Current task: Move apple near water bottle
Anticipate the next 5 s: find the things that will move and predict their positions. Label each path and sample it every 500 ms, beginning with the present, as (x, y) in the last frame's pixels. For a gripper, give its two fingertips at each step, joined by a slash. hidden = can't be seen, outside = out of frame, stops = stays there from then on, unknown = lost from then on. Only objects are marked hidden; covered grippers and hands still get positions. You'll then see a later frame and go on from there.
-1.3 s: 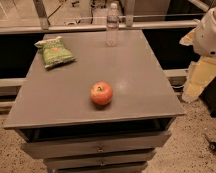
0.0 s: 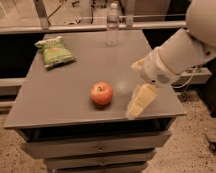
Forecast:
red apple: (102, 93) (102, 93) (102, 93) (102, 91) (107, 83) (113, 73) (117, 68) (127, 54) (131, 45) (131, 41) (131, 40)
robot gripper with yellow fingers: (130, 117)/(132, 67) (109, 118)/(114, 72) (97, 112)/(104, 77) (95, 104)/(101, 80) (100, 94)/(106, 73) (106, 84)/(114, 64) (110, 77)/(117, 58) (119, 62)/(127, 46) (123, 52)/(131, 38) (124, 47)/(132, 34) (124, 45)/(132, 33)

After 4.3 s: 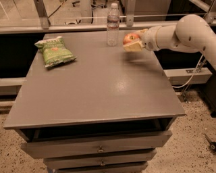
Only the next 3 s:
robot gripper with yellow fingers: (124, 47)/(132, 34) (124, 46)/(132, 33) (122, 46)/(132, 32) (120, 48)/(133, 31) (118, 50)/(133, 30) (119, 52)/(138, 27) (122, 51)/(142, 26)

